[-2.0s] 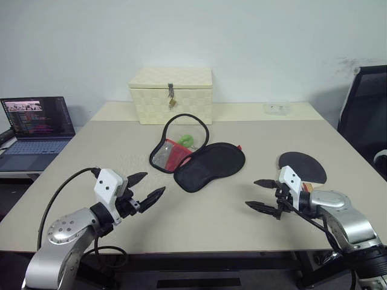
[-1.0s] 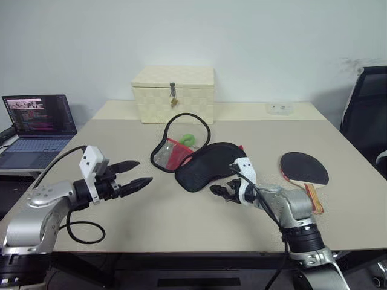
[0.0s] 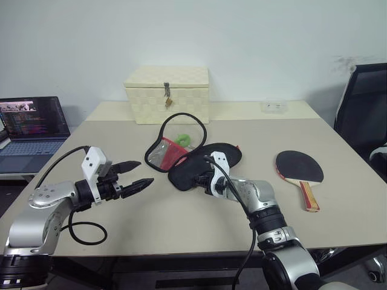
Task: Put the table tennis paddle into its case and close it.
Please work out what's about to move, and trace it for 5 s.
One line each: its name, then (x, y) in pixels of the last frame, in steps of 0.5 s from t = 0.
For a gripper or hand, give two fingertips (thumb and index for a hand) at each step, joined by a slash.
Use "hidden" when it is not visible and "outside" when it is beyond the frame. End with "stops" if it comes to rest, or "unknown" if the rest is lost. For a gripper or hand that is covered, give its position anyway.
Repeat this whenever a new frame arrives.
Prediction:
black and red paddle case: (192, 153) (193, 160) (213, 179) (220, 178) (221, 176) (222, 177) (223, 177) (221, 177) (216, 177) (213, 177) (211, 177)
table tennis paddle: (301, 174) (301, 174) (301, 174) (301, 174) (301, 174) (303, 174) (304, 175) (301, 174) (289, 153) (296, 130) (244, 153)
green ring zipper pull: (183, 141) (183, 143) (187, 154) (192, 156) (193, 156) (194, 156) (195, 156) (193, 156) (190, 157) stops
left gripper: (141, 163)/(154, 179) (147, 164)/(160, 180) (164, 166)/(175, 184) (174, 166)/(184, 185) (177, 166)/(186, 184) (188, 159)/(195, 180) (197, 155)/(202, 176) (189, 160)/(196, 181) (176, 163)/(185, 182) (177, 163)/(186, 182) (181, 161)/(189, 181)
right gripper: (194, 178)/(193, 181) (201, 185)/(200, 188) (245, 199)/(244, 202) (264, 188)/(263, 191) (267, 186)/(265, 191) (295, 188)/(284, 192) (315, 189)/(298, 193) (306, 187)/(299, 188) (292, 170)/(285, 171) (296, 151)/(288, 152) (250, 172)/(243, 172)

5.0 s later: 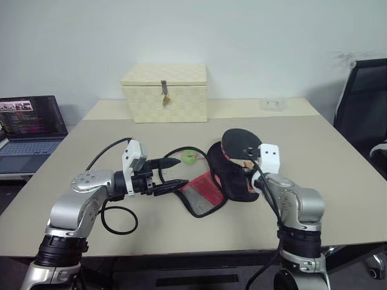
black and red paddle case: (211, 177) (211, 177) (211, 177) (211, 177) (210, 177) (210, 177) (211, 177) (218, 174) (233, 168) (236, 170) (236, 170)
table tennis paddle: (244, 153) (235, 159) (234, 163) (233, 165) (232, 164) (232, 164) (233, 164) stops
left gripper: (181, 161)/(189, 181) (181, 161)/(189, 181) (181, 161)/(189, 181) (181, 161)/(189, 180) (180, 160)/(189, 180) (173, 167)/(181, 183) (165, 182)/(170, 190) (183, 178)/(184, 180) (220, 151)/(222, 153) (210, 156)/(212, 159) (186, 164)/(187, 166)
right gripper: (250, 172)/(243, 172) (240, 176)/(233, 176) (240, 177)/(228, 176) (241, 176)/(222, 176) (243, 176)/(220, 176) (246, 171)/(223, 174) (250, 164)/(232, 176) (252, 164)/(237, 179) (263, 165)/(248, 179) (269, 165)/(252, 174) (260, 167)/(246, 170)

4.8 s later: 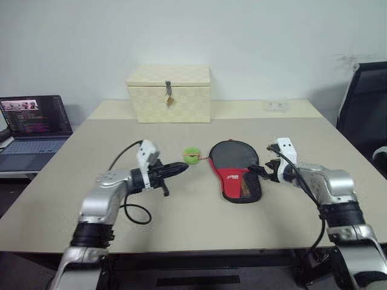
black and red paddle case: (236, 170) (236, 170) (232, 169) (225, 181) (225, 196) (229, 205) stops
table tennis paddle: (236, 164) (236, 164) (232, 164) (225, 175) (225, 188) (229, 196) (228, 196) (229, 196) stops
green ring zipper pull: (192, 156) (193, 156) (190, 157) (186, 158) (188, 162) (190, 167) (190, 167) (191, 167) (193, 166) (196, 165) (197, 163)
left gripper: (187, 164)/(189, 166) (184, 164)/(186, 166) (183, 167)/(184, 169) (185, 184)/(186, 186) (188, 196)/(188, 198) (190, 200)/(190, 202) (189, 194)/(189, 196) (187, 183)/(188, 185) (189, 175)/(193, 179) (191, 168)/(199, 173) (195, 167)/(198, 169)
right gripper: (265, 164)/(247, 168) (252, 171)/(243, 174) (242, 174)/(239, 177) (233, 187)/(232, 190) (233, 202)/(232, 205) (238, 210)/(236, 213) (237, 185)/(229, 196) (229, 175)/(216, 189) (227, 180)/(213, 193) (225, 184)/(210, 198) (226, 182)/(210, 196)

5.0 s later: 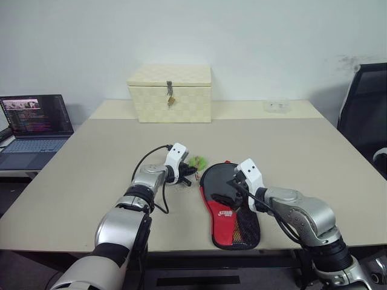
green ring zipper pull: (197, 163) (195, 161) (209, 148) hidden hidden hidden (205, 144) (206, 146) hidden hidden hidden
white handheld controller: hidden hidden hidden (11, 108) (10, 114) hidden hidden hidden (15, 101) (26, 104) (41, 108)
left gripper: (195, 167)/(198, 169) (194, 165)/(196, 167) (205, 150)/(207, 152) (223, 155)/(225, 157) (226, 159)/(228, 161) (214, 153)/(216, 155) (203, 146)/(204, 148) (203, 148)/(205, 150) (222, 151)/(223, 153) (233, 152)/(235, 154) (242, 153)/(244, 155)
right gripper: (226, 182)/(210, 196) (224, 191)/(209, 205) (229, 199)/(213, 214) (233, 206)/(217, 221) (231, 203)/(216, 218) (229, 199)/(214, 212) (223, 187)/(209, 196) (229, 183)/(214, 193) (234, 189)/(219, 200) (236, 193)/(220, 204) (237, 195)/(221, 208)
human hand: outside outside outside (21, 100)/(26, 105) (19, 106)/(24, 111) outside outside outside (21, 92)/(30, 99) (32, 96)/(42, 102) (46, 101)/(56, 105)

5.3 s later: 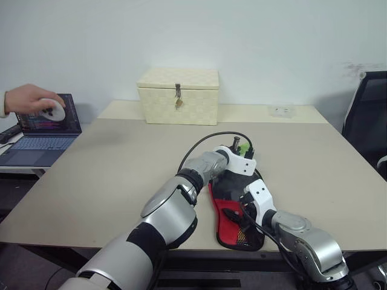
green ring zipper pull: (244, 150) (247, 159) (247, 168) hidden hidden (241, 171) (243, 172) (240, 171) (241, 172) (241, 170) (244, 167)
white handheld controller: (50, 110) (43, 124) (31, 130) (5, 129) hidden hidden hidden hidden hidden hidden hidden
left gripper: (247, 154)/(249, 156) (250, 162)/(252, 164) (250, 170)/(252, 172) (246, 169)/(247, 173) (220, 139)/(229, 152) (200, 120)/(212, 139) (214, 163)/(222, 181) (223, 180)/(233, 197) (226, 181)/(235, 199) (228, 181)/(237, 199) (229, 181)/(239, 199)
right gripper: (238, 197)/(221, 210) (238, 198)/(221, 211) (237, 199)/(220, 211) (236, 198)/(220, 211) (235, 195)/(219, 209) (239, 189)/(225, 205) (259, 175)/(246, 196) (257, 163)/(244, 181) (242, 164)/(233, 180) (243, 167)/(240, 173) (245, 167)/(245, 170)
human hand: (54, 105)/(65, 106) (49, 118)/(63, 119) (38, 123)/(56, 125) (7, 120)/(25, 127) outside outside outside outside outside outside outside

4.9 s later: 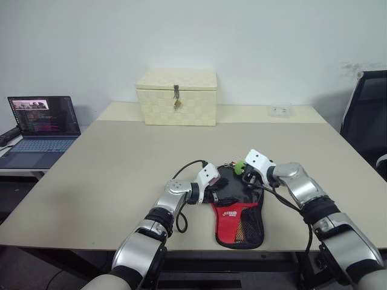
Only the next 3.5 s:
black and red paddle case: (236, 205) (237, 205) (239, 205) (244, 206) (248, 207) (250, 208) (249, 208) (245, 207)
table tennis paddle: (236, 197) (238, 197) (239, 197) (244, 198) (249, 199) (251, 201) (250, 200) (246, 199)
green ring zipper pull: (241, 168) (254, 163) (266, 159) (288, 173) (291, 216) (282, 276) (264, 281) (273, 273)
left gripper: (229, 181)/(239, 199) (230, 181)/(240, 200) (231, 182)/(240, 200) (235, 182)/(246, 201) (239, 183)/(250, 202) (242, 184)/(253, 203) (241, 183)/(251, 202) (233, 181)/(243, 199)
right gripper: (243, 168)/(242, 171) (255, 163)/(254, 166) (267, 159)/(266, 161) (293, 173)/(292, 176) (294, 218)/(292, 222) (288, 277)/(287, 282) (268, 271)/(265, 278) (268, 225)/(260, 243)

